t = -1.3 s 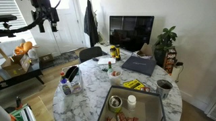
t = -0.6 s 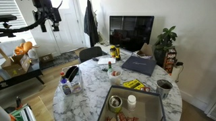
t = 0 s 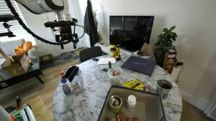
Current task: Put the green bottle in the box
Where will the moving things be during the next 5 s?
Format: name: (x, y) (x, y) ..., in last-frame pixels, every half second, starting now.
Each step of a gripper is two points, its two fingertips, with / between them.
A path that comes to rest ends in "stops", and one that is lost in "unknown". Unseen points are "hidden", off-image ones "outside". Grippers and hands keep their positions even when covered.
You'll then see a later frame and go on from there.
green bottle: (110, 70) (110, 70) (110, 70) (110, 70) (110, 70) (110, 70) (110, 70) (110, 70) (109, 67) (104, 61) (100, 63)
gripper: (75, 49)/(64, 49) (79, 47)/(69, 48) (91, 51)/(82, 52) (92, 54)/(84, 53) (112, 58)/(104, 58) (111, 62)/(104, 60) (112, 64)/(105, 62) (111, 65)/(108, 64) (110, 64)/(107, 63) (105, 50)/(103, 50) (99, 55)/(97, 54)

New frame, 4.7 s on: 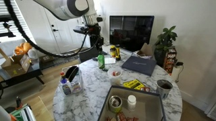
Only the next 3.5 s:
green bottle: (101, 60) (99, 66) (118, 80) (134, 89) (143, 91) (151, 103) (149, 102) (147, 103)
gripper: (101, 51)/(99, 50) (98, 56)/(96, 54) (121, 69)/(119, 67) (134, 77)/(132, 74) (145, 80)/(144, 76) (153, 97)/(152, 92) (149, 96)/(148, 92) (147, 96)/(147, 91)

